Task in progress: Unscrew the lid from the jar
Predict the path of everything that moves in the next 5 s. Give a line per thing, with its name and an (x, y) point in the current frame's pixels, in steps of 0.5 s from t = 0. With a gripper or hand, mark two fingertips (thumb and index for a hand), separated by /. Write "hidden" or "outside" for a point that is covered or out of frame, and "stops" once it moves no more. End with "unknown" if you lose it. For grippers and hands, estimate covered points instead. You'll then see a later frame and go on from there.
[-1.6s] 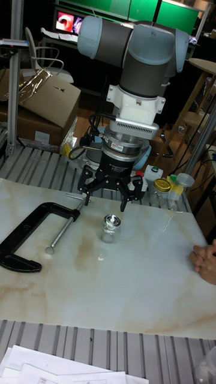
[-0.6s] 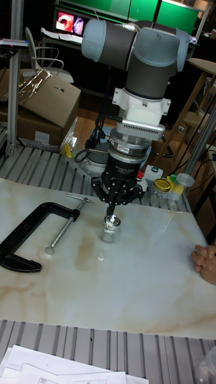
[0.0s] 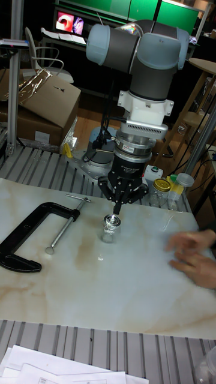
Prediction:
clear glass jar: (110, 232) (97, 241) (85, 250) (83, 252) (83, 252) (83, 252) (83, 252) (83, 252) (82, 252) (85, 252) (102, 251)
silver metal lid: (112, 222) (100, 230) (87, 239) (85, 241) (85, 241) (85, 241) (85, 241) (85, 241) (84, 241) (88, 241) (106, 240)
black two-finger gripper: (114, 214)/(117, 214) (107, 213)/(110, 214) (100, 213)/(103, 214) (94, 214)/(97, 215) (89, 215)/(92, 216) (83, 217)/(86, 216) (84, 218)/(87, 217) (86, 218)/(89, 218) (81, 223)/(97, 217) (75, 228)/(105, 219) (74, 236)/(104, 227)
hand on the left: (185, 253)/(166, 249) (157, 251)/(142, 247) (129, 248)/(119, 245) (136, 248)/(126, 243) (152, 247)/(141, 241) (168, 247)/(156, 239) (162, 248)/(149, 244) (151, 249)/(137, 252) (120, 255)/(101, 249) (95, 261)/(70, 245) (115, 258)/(87, 246)
hand on the right: (176, 254)/(170, 263) (182, 256)/(176, 261) (189, 257)/(182, 260) (181, 251)/(175, 254) (170, 243)/(164, 246) (159, 235)/(154, 239) (152, 237)/(146, 243) (146, 241)/(139, 251) (143, 244)/(134, 254) (142, 247)/(130, 256) (140, 250)/(124, 259)

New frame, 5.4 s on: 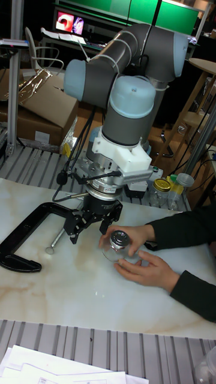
clear glass jar: (115, 249) (119, 250) (113, 252) (106, 254) (100, 256) (100, 259) stops
silver metal lid: (120, 240) (124, 240) (117, 241) (109, 243) (103, 245) (104, 248) stops
black two-finger gripper: (74, 243)/(103, 234) (78, 238)/(107, 228) (83, 240)/(112, 230) (90, 243)/(118, 233) (95, 246)/(122, 237) (91, 251)/(119, 243) (90, 255)/(116, 247) (91, 256)/(116, 248) (92, 257)/(116, 250) (94, 256)/(115, 249) (95, 255)/(114, 249)
hand on the left: (130, 255)/(100, 246) (130, 256)/(104, 247) (127, 257)/(102, 244) (122, 258)/(100, 241) (118, 259)/(98, 238) (115, 258)/(97, 241) (113, 257)/(96, 243) (113, 258)/(95, 245) (113, 258)/(94, 246) (113, 258)/(93, 248) (112, 258)/(91, 250)
hand on the right: (139, 253)/(118, 261) (133, 250)/(109, 256) (131, 251)/(110, 257) (128, 253)/(110, 259) (125, 256)/(110, 261) (124, 259)/(105, 266) (124, 260)/(103, 270) stops

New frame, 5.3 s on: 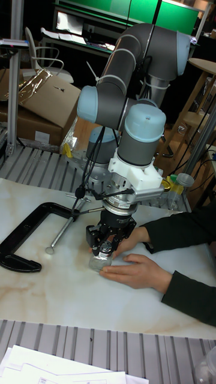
black two-finger gripper: (96, 255)/(114, 249) (96, 254)/(114, 249) (97, 254)/(115, 249) (97, 254)/(115, 249) (98, 255)/(116, 249) (98, 255)/(116, 249) (98, 255)/(116, 249) (98, 255)/(116, 249) (99, 255)/(116, 249) (100, 255)/(116, 248) (101, 254)/(115, 247)

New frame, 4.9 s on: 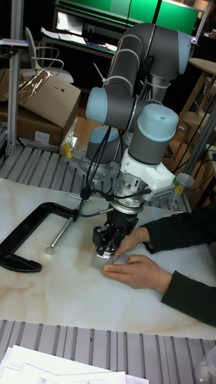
black two-finger gripper: (100, 254)/(115, 247) (102, 255)/(114, 246) (104, 256)/(113, 245) (106, 257)/(111, 244) (110, 258)/(109, 243) (111, 257)/(106, 243) (113, 257)/(104, 243) (115, 259)/(102, 243) (115, 260)/(104, 243) (114, 261)/(108, 242) (112, 261)/(113, 241)
hand on the left: (115, 259)/(93, 250) (116, 262)/(95, 249) (116, 263)/(96, 248) (116, 263)/(96, 248) (116, 264)/(97, 247) (116, 264)/(97, 247) (116, 265)/(98, 246) (116, 265)/(98, 246) (115, 263)/(96, 247) (114, 261)/(93, 249) (113, 260)/(90, 251)

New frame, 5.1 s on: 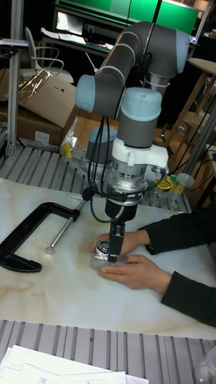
black two-finger gripper: (112, 262)/(114, 241) (104, 261)/(118, 246) (96, 258)/(120, 249) (94, 254)/(119, 248) (94, 254)/(117, 248) (94, 254)/(116, 249) (94, 254)/(115, 249) (96, 254)/(115, 250) (98, 255)/(115, 249) (101, 256)/(115, 248) (104, 256)/(114, 246)

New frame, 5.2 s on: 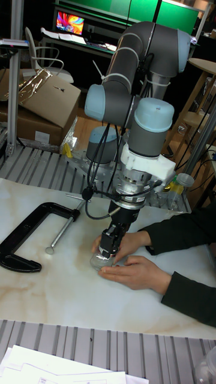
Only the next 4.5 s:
silver metal lid: (109, 248) (109, 247) (109, 246) (109, 245) (111, 246) (109, 245) (103, 242) (95, 246) (82, 260) (70, 275)
black two-finger gripper: (106, 257)/(114, 245) (111, 257)/(110, 243) (114, 255)/(108, 242) (116, 253)/(106, 241) (119, 253)/(105, 242) (118, 251)/(102, 241) (112, 248)/(97, 238) (105, 247)/(94, 238) (100, 249)/(94, 244) (95, 251)/(95, 249)
hand on the left: (114, 263)/(92, 251) (114, 264)/(94, 250) (115, 264)/(96, 248) (115, 264)/(97, 246) (116, 264)/(98, 246) (116, 265)/(98, 247) (115, 265)/(95, 248) (115, 265)/(95, 248) (117, 265)/(97, 245) (120, 265)/(100, 243)
hand on the right: (125, 264)/(101, 270) (125, 263)/(101, 269) (125, 263)/(102, 268) (125, 263)/(102, 267) (125, 263)/(101, 269) (124, 263)/(101, 270) (124, 263)/(101, 271) (123, 263)/(102, 271) (123, 265)/(106, 272) (123, 266)/(110, 272)

